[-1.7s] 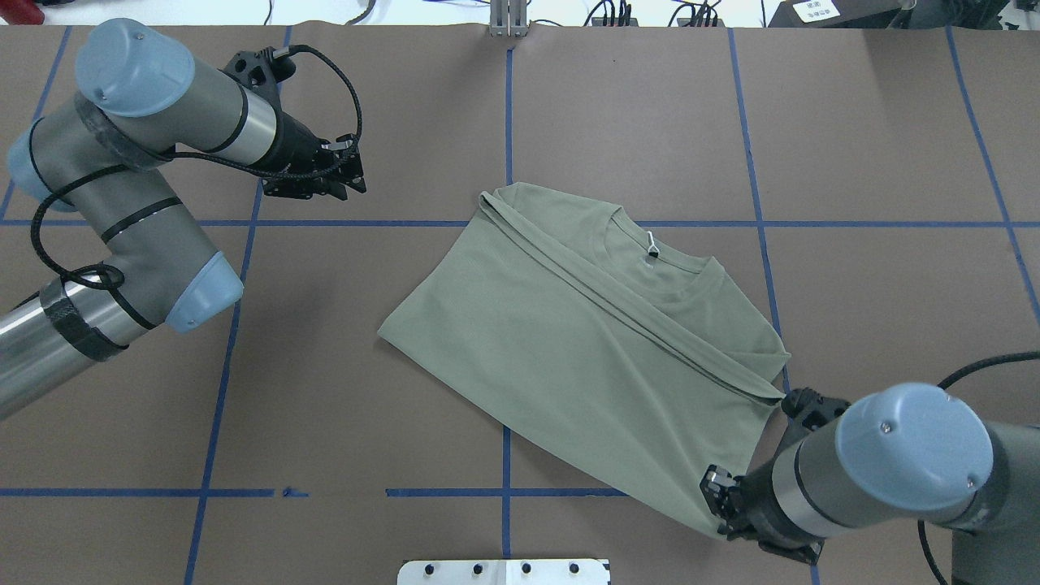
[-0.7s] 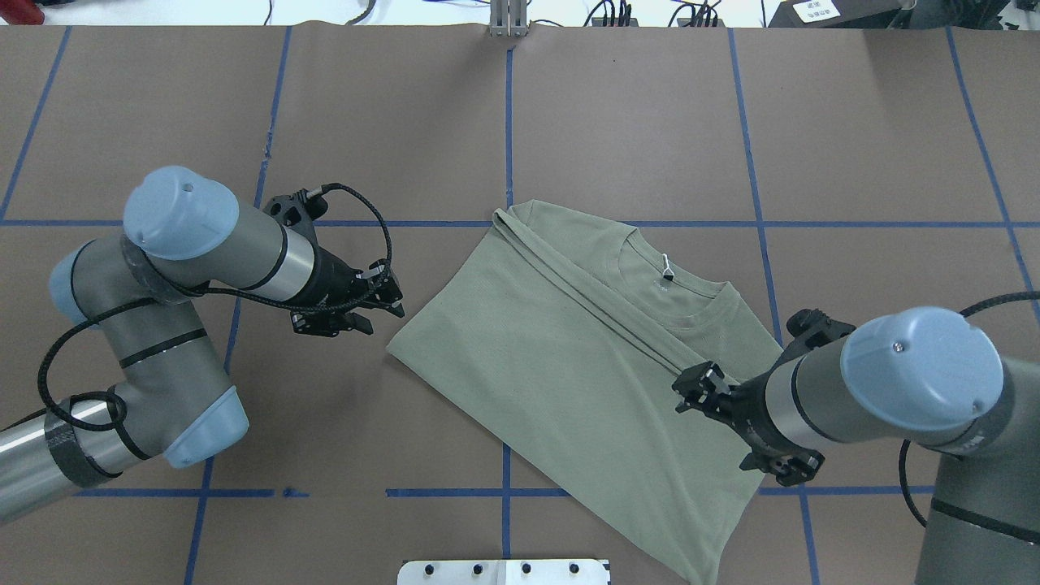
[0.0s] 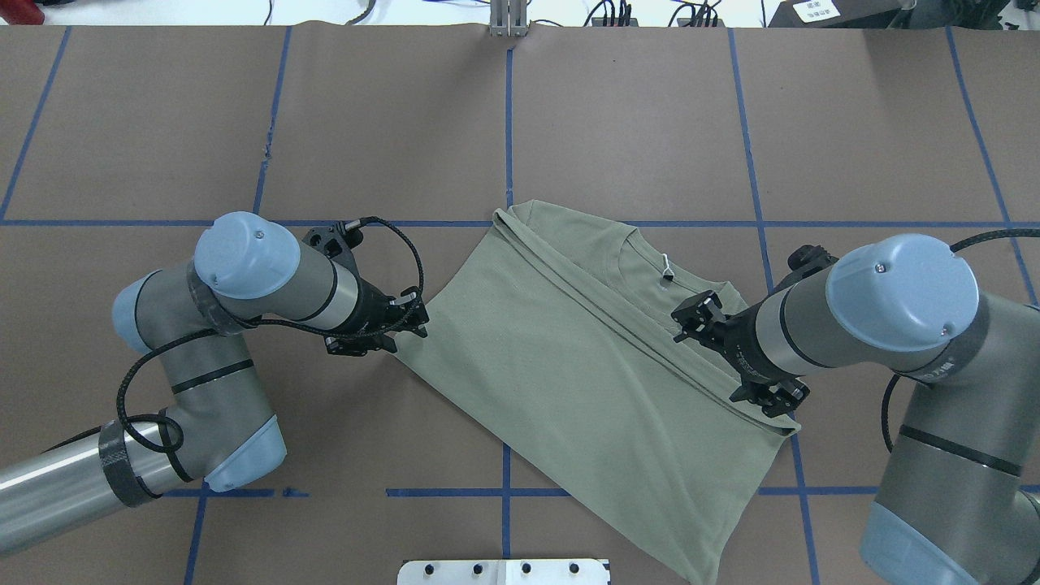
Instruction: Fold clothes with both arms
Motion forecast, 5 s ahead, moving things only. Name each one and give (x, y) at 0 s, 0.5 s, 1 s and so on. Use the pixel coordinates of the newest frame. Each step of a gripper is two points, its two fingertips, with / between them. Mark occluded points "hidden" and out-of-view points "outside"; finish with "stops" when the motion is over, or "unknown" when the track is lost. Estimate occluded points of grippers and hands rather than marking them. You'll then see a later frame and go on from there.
olive green shirt: (606, 372) (606, 372) (606, 372) (606, 372) (606, 372) (594, 364) (556, 337) (519, 302) (496, 265) stops
robot's left gripper: (394, 347)/(423, 333) (388, 345)/(416, 331) (379, 349)/(407, 335) (384, 348)/(408, 336) (391, 345)/(403, 339) (393, 333)/(394, 333) (361, 257)/(362, 256) (378, 136)/(379, 136) (398, 84)/(400, 83) (387, 101)/(404, 94) (349, 142)/(367, 135)
robot's right gripper: (681, 339)/(732, 393) (681, 337)/(732, 391) (681, 335)/(732, 389) (684, 332)/(735, 386) (690, 328)/(740, 383) (689, 327)/(739, 381) (683, 324)/(732, 378) (668, 306)/(717, 360) (666, 304)/(715, 357) (620, 313)/(673, 359) (560, 366)/(624, 379)

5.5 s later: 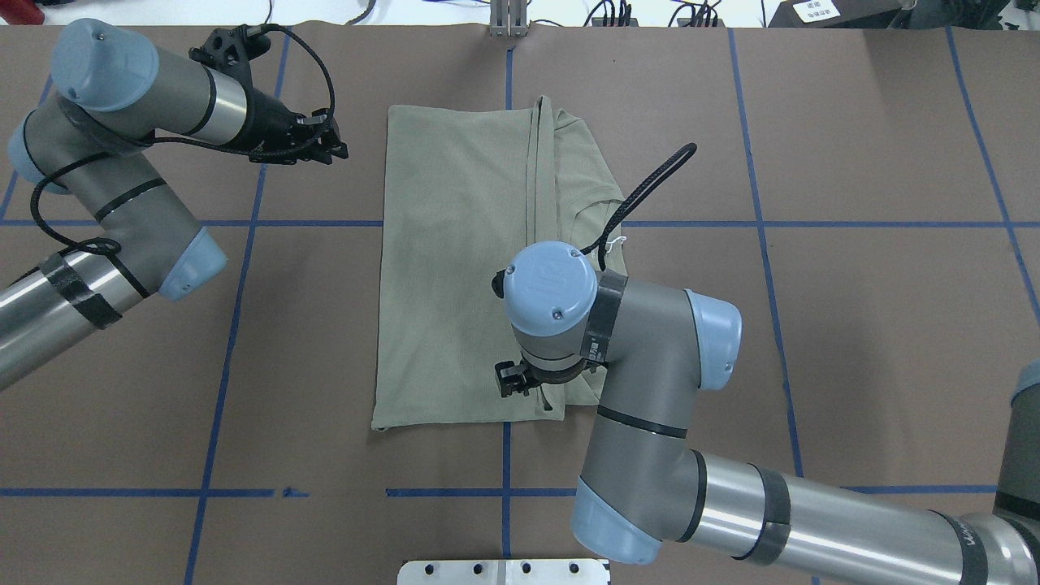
robot's left gripper: (333, 158)/(347, 153) (329, 167)/(344, 162) (329, 168)/(344, 163) (331, 168)/(345, 163) (332, 166)/(347, 161) (327, 171)/(342, 165) (321, 176)/(336, 171) (322, 176)/(337, 170) (323, 174)/(338, 168) (320, 175)/(338, 169) (308, 179)/(347, 165)
robot's right gripper: (527, 388)/(588, 368) (528, 398)/(584, 371) (535, 404)/(590, 376) (610, 400)/(664, 369) (642, 403)/(696, 369) (569, 356)/(625, 329) (566, 319)/(620, 296) (628, 274)/(681, 249) (583, 237)/(640, 216) (539, 241)/(601, 244) (553, 311)/(603, 347)

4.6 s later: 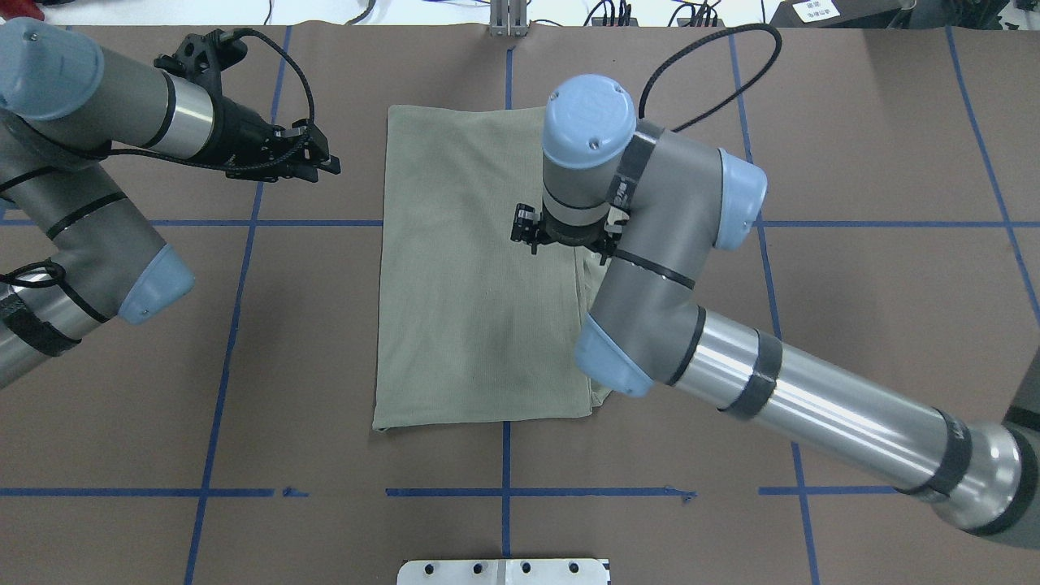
robot's left gripper: (320, 175)/(338, 169) (303, 181)/(347, 165) (292, 195)/(340, 179) (295, 193)/(341, 178) (294, 193)/(340, 177) (285, 199)/(331, 183) (299, 214)/(345, 194) (342, 335)/(389, 306) (350, 420)/(399, 393) (357, 441)/(402, 418) (366, 442)/(405, 423)
robot's right gripper: (540, 250)/(601, 258) (555, 316)/(603, 355) (575, 345)/(614, 389) (571, 366)/(609, 411) (570, 373)/(603, 413) (580, 381)/(589, 393) (579, 381)/(581, 384) (583, 385)/(586, 387) stops

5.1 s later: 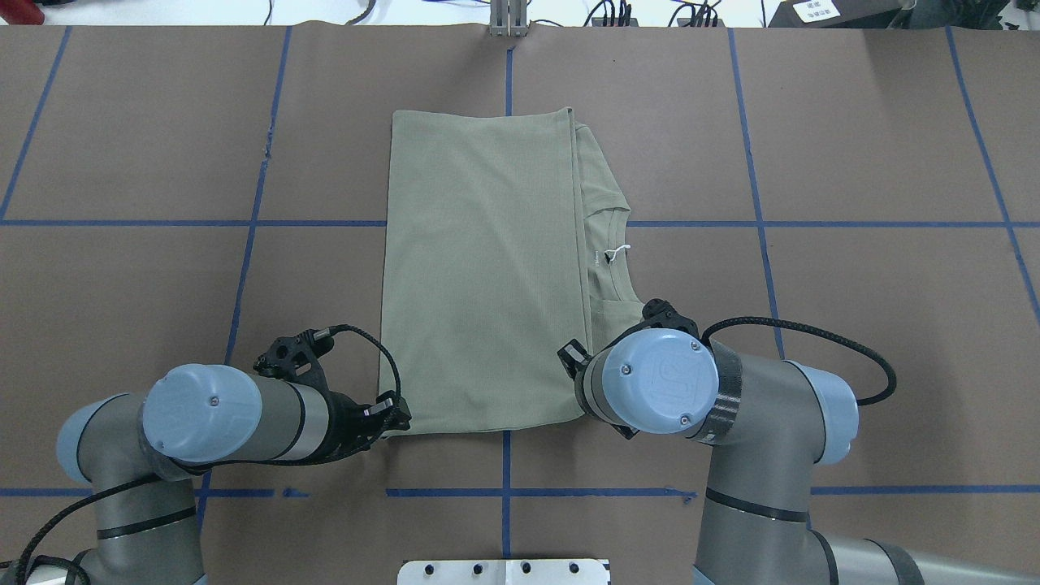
olive green shirt: (501, 273) (501, 273) (501, 273) (502, 275) (511, 302) (521, 331) (524, 304) (525, 284) (526, 278) stops
robot's left gripper: (368, 441)/(405, 422) (373, 436)/(402, 422) (377, 427)/(392, 420) (387, 422)/(388, 422) (396, 428)/(397, 427) (398, 451)/(399, 451) (409, 334)/(410, 333) (406, 250)/(407, 250) (413, 214)/(414, 213) (394, 145)/(408, 139) (348, 150)/(378, 139)
robot's right gripper: (585, 390)/(587, 392) (585, 390)/(587, 392) (587, 390)/(589, 392) (588, 390)/(590, 393) (587, 418)/(589, 421) (612, 429)/(614, 432) (625, 320)/(627, 323) (604, 257)/(606, 260) (595, 222)/(596, 225) (592, 154)/(615, 177) (631, 109)/(677, 145)

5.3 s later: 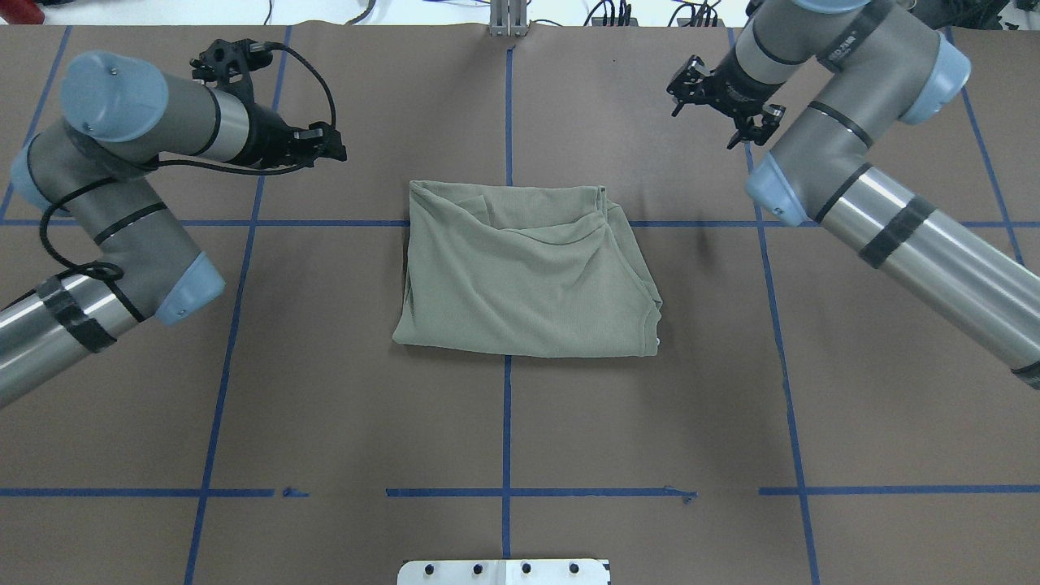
robot's left gripper: (314, 160)/(345, 154) (202, 162)/(233, 170) (48, 152)/(84, 168) outside outside outside outside outside outside outside outside
robot's right gripper: (677, 115)/(727, 144) (812, 132)/(868, 145) (922, 178)/(978, 183) outside outside outside outside outside outside outside outside

